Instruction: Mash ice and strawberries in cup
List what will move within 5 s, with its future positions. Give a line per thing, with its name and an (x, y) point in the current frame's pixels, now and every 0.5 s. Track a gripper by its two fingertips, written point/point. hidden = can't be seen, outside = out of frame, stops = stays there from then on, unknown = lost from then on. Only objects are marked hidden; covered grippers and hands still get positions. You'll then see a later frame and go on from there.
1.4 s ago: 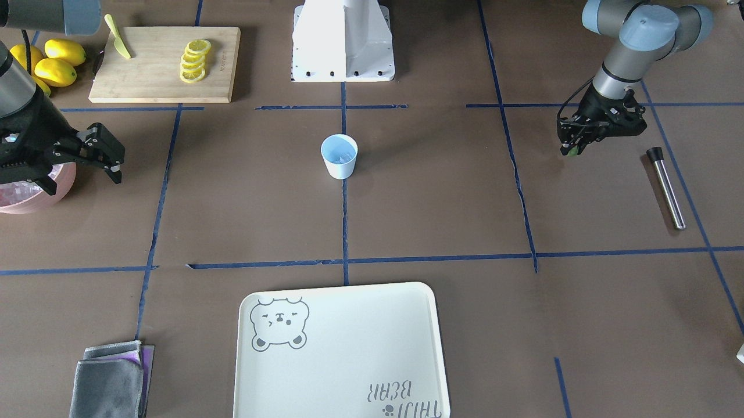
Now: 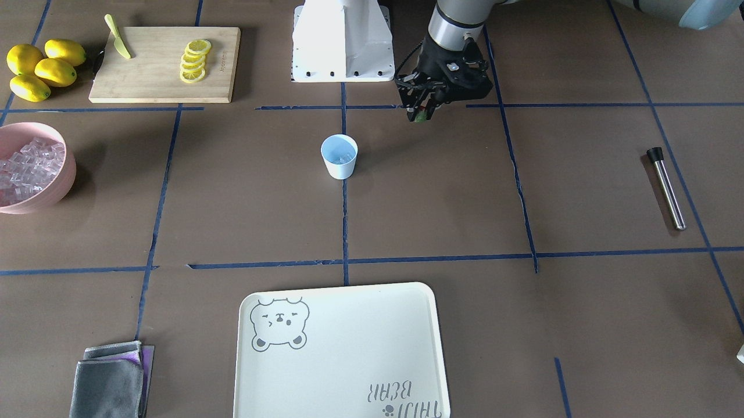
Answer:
red strawberry: (419, 115) (373, 130) (358, 137) (347, 143) (341, 152) (341, 163) stops
robot's left gripper: (426, 117)/(412, 118) (379, 133)/(365, 134) (354, 142)/(341, 143) (346, 148)/(332, 149) (352, 145)/(327, 146) (374, 137)/(333, 138) (452, 132)/(410, 131) (545, 144)/(502, 142) (643, 152)/(597, 151) (682, 171)/(639, 169) (697, 183)/(656, 182)

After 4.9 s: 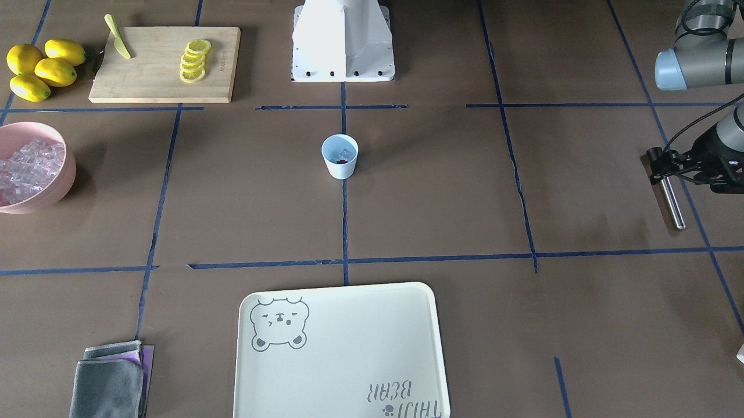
robot's left gripper: (695, 181)/(653, 180) (700, 192)/(660, 192) (700, 201)/(662, 202) (699, 205)/(662, 206) (699, 205)/(661, 207) (697, 205)/(660, 207) (697, 206)/(660, 208) (695, 209)/(659, 210) (692, 210)/(659, 211) (677, 212)/(666, 212) (667, 213)/(655, 212)

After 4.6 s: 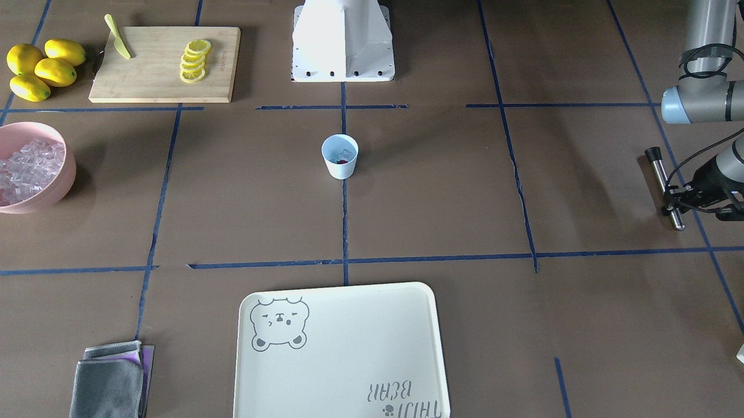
steel muddler with black tip: (665, 187) (655, 193) (645, 198) (597, 190) (537, 178) (482, 163) (431, 145) (381, 127) (352, 120) (347, 126) (341, 132)
robot's left gripper: (676, 212)/(665, 212) (664, 214)/(652, 213) (658, 226)/(644, 222) (635, 228)/(618, 221) (572, 204)/(555, 194) (467, 159)/(453, 148) (386, 121)/(374, 109) (369, 112)/(356, 101) (353, 122)/(340, 111) (341, 130)/(329, 119) (342, 135)/(331, 125)

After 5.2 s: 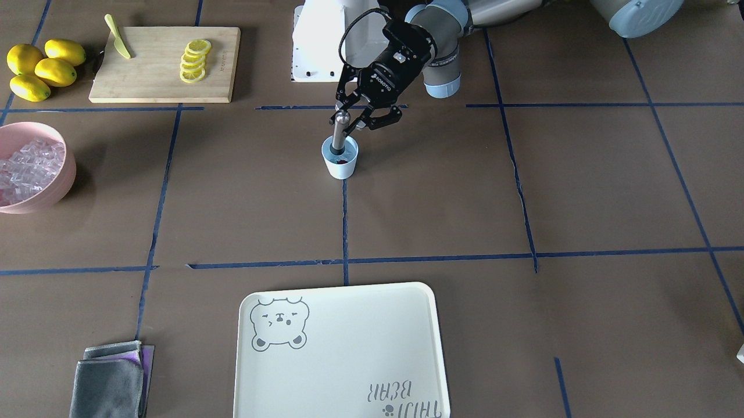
steel muddler with black tip: (339, 134) (340, 134) (340, 135) (340, 135) (340, 136) (339, 137) (339, 137) (339, 137) (345, 135) (356, 131) (388, 133)
robot's left gripper: (341, 134)/(330, 124) (342, 134)/(330, 124) (343, 135)/(331, 125) (343, 136)/(332, 126) (343, 136)/(331, 126) (341, 136)/(330, 126) (341, 138)/(330, 128) (341, 138)/(330, 128) (340, 134)/(329, 124) (344, 114)/(331, 102) (391, 144)/(378, 130)

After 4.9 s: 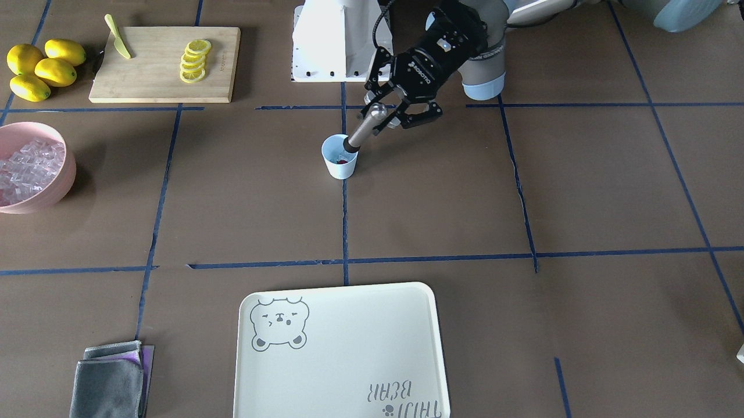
steel muddler with black tip: (365, 128) (458, 148) (551, 168) (610, 176) (634, 169) (650, 171) (664, 174) (670, 172) stops
robot's left gripper: (372, 131)/(359, 118) (471, 188)/(459, 176) (587, 219)/(576, 213) (624, 192)/(615, 191) (645, 192)/(636, 192) (664, 196)/(654, 195) (675, 199)/(664, 199) (686, 194)/(675, 194) (702, 191)/(668, 190) (711, 186)/(676, 185) outside/(733, 168)

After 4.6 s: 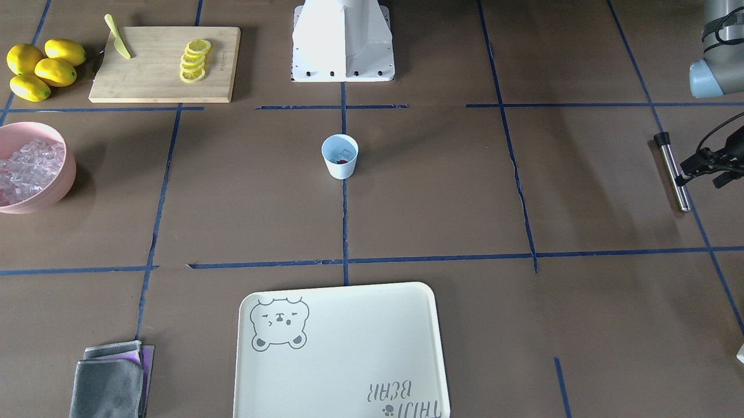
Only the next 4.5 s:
robot's left gripper: (715, 185)/(679, 183) outside outside outside outside outside stops

